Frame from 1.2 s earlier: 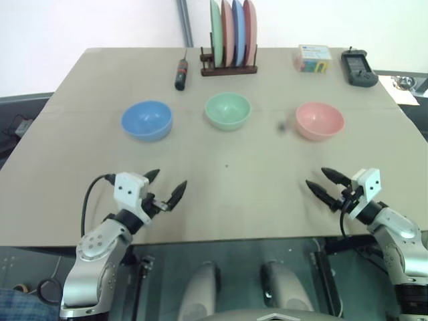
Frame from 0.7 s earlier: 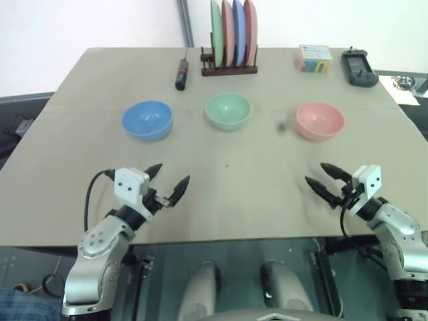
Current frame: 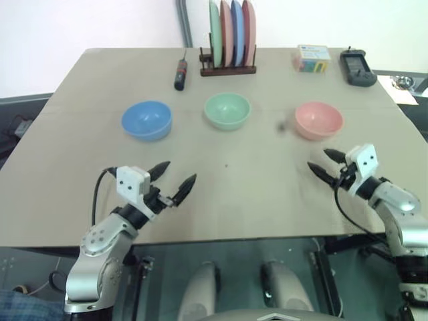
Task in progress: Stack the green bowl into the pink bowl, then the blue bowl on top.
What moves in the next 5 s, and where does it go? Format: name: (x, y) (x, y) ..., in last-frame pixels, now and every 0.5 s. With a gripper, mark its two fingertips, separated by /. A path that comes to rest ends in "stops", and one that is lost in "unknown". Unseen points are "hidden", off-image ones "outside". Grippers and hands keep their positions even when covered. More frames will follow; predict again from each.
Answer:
pink bowl: (320, 121) (320, 121) (322, 118) (279, 139) (237, 159) (229, 160) (229, 162) (228, 167) (226, 173) stops
green bowl: (228, 111) (228, 111) (228, 111) (228, 111) (228, 111) (227, 111) (226, 111) (229, 109) (231, 101) (227, 114) (227, 159)
left gripper: (171, 161)/(197, 174) (188, 166)/(211, 183) (197, 173)/(219, 192) (197, 170)/(219, 190) (198, 168)/(219, 189) (179, 165)/(205, 182) (149, 160)/(180, 171) (138, 159)/(172, 170) (138, 158)/(172, 169) (148, 153)/(180, 167) (163, 145)/(191, 163)
right gripper: (324, 150)/(307, 162) (317, 132)/(305, 145) (311, 129)/(302, 136) (274, 145)/(272, 160) (237, 160)/(242, 185) (225, 141)/(228, 171) (217, 113)/(210, 133) (225, 119)/(219, 132) (227, 116)/(224, 122) (230, 133)/(228, 140) (239, 165)/(242, 178)

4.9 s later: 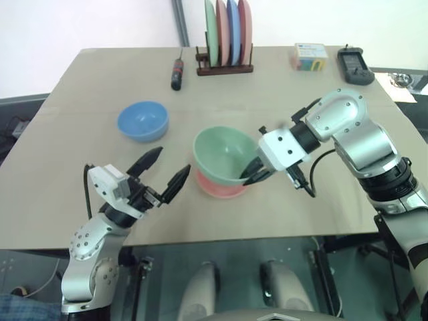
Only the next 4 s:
green bowl: (226, 156) (232, 172) stops
blue bowl: (144, 121) (152, 118) (152, 118) (151, 117) (167, 119) (210, 124) (241, 148) (234, 160) (231, 162)
left gripper: (163, 146)/(191, 165) (165, 139)/(191, 156) (169, 119)/(192, 137) (169, 120)/(188, 137) (179, 126)/(191, 139) (211, 136)/(219, 148) (237, 159)/(237, 175) (245, 143)/(235, 175) (224, 102)/(230, 133)
right gripper: (239, 178)/(243, 185) (239, 116)/(237, 150) (301, 112)/(290, 141) (312, 106)/(298, 136) (310, 107)/(297, 137) (309, 109)/(297, 139) (310, 110)/(298, 140) stops

